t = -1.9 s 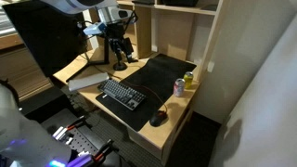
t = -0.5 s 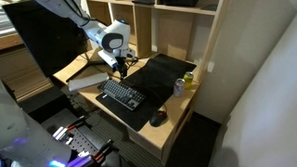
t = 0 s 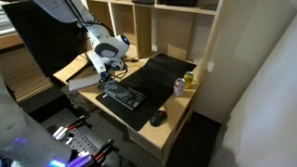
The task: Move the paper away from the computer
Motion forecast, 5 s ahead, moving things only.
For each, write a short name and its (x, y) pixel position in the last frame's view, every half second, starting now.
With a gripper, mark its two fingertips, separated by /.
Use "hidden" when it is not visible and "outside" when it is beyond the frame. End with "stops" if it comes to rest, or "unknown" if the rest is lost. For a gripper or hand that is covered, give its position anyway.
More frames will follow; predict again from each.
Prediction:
gripper: (101, 82)/(95, 72) (87, 82)/(81, 71) (82, 86)/(76, 75) (85, 86)/(80, 77) (87, 86)/(84, 78) (88, 86)/(87, 83) (88, 87)/(87, 84) (82, 90)/(78, 82) (82, 90)/(77, 81) (90, 88)/(85, 80) (97, 86)/(91, 79)

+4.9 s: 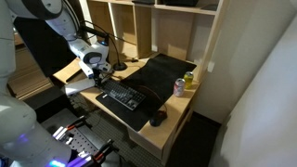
folded white paper: (84, 84) (84, 83) (83, 82) (82, 80) (82, 79) (92, 80) (101, 80) (109, 72) (126, 59) (136, 51) (141, 61)
gripper: (96, 86)/(91, 79) (97, 85)/(93, 80) (96, 83)/(96, 82) (93, 81)/(93, 81) (93, 81)/(93, 80) (98, 86)/(98, 86) (106, 76)/(106, 76) (110, 64)/(110, 64) (130, 46)/(130, 46) (140, 44)/(140, 44) (144, 57)/(144, 57)

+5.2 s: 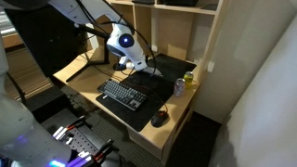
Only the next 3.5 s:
folded white paper: (144, 69) (148, 77) (149, 77) (153, 77) (152, 76) stops
gripper: (146, 68)/(146, 68) (147, 78)/(148, 78) (146, 86)/(146, 86) (153, 85)/(153, 85) (149, 81)/(149, 80) (149, 83)/(149, 83) (151, 84)/(151, 81) (147, 90)/(149, 81)

